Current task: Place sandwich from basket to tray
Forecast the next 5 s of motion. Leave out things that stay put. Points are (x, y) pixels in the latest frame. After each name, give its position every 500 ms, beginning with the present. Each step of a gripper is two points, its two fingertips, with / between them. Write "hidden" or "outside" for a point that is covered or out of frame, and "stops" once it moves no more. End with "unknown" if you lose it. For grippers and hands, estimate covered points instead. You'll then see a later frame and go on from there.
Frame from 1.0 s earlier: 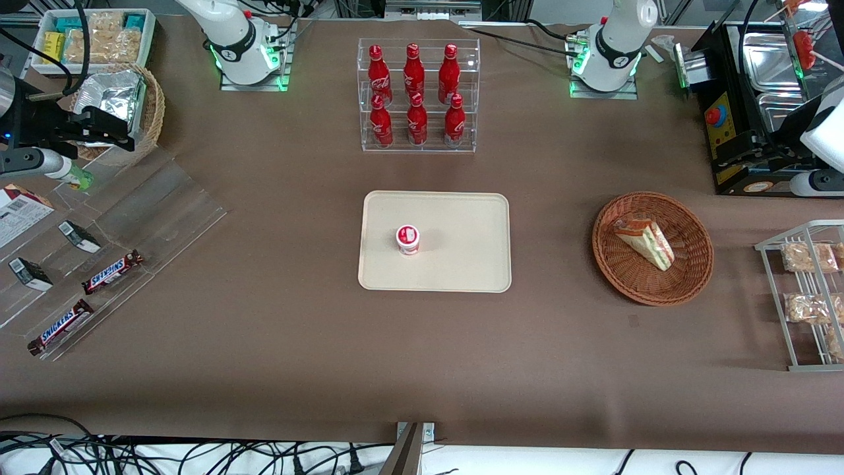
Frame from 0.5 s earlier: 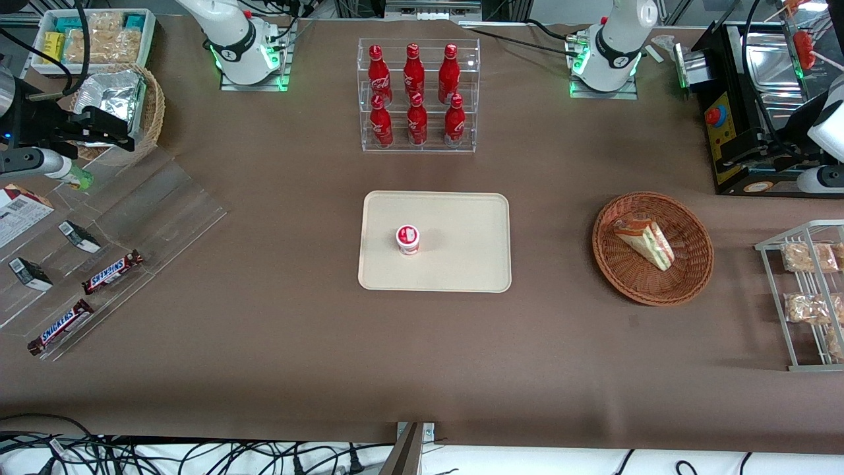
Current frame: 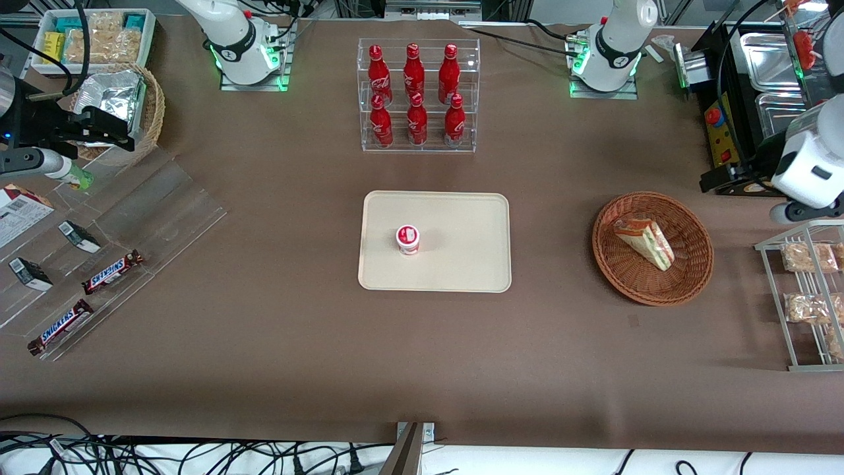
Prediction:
wrapped triangular sandwich: (646, 243) (646, 243) (646, 243) (646, 243) (646, 243) (651, 242) (661, 242) (642, 238) (599, 232) (554, 229) (506, 229)
gripper: (704, 187)/(753, 176) (678, 219)/(716, 199) (654, 234)/(682, 210) (643, 242)/(668, 218) (634, 248)/(658, 225) (639, 243)/(649, 234) (651, 238)/(656, 233) (661, 234)/(667, 229) (606, 225)/(614, 222) (549, 206)/(557, 207) (499, 204)/(507, 205)

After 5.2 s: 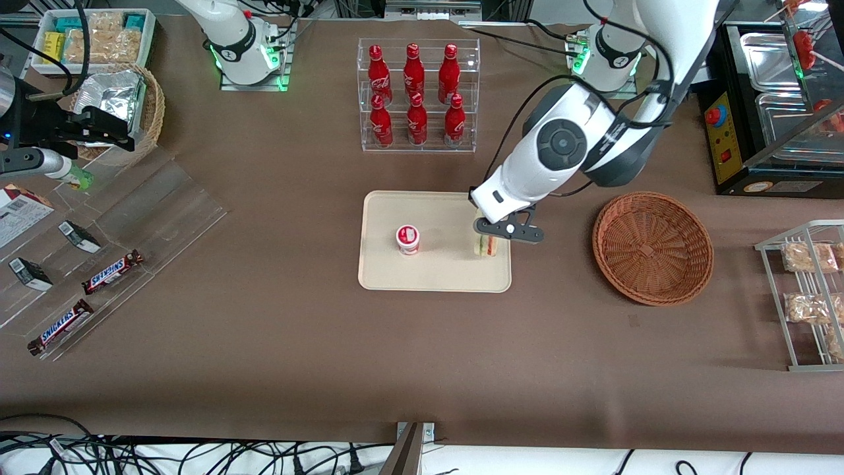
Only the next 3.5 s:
gripper: (485, 210)/(493, 212) (474, 221)/(481, 222) (472, 226)/(478, 227) (465, 228)/(482, 229) (474, 242)/(513, 240) (534, 244)/(577, 233) (568, 233)/(611, 218) (610, 217)/(655, 204)

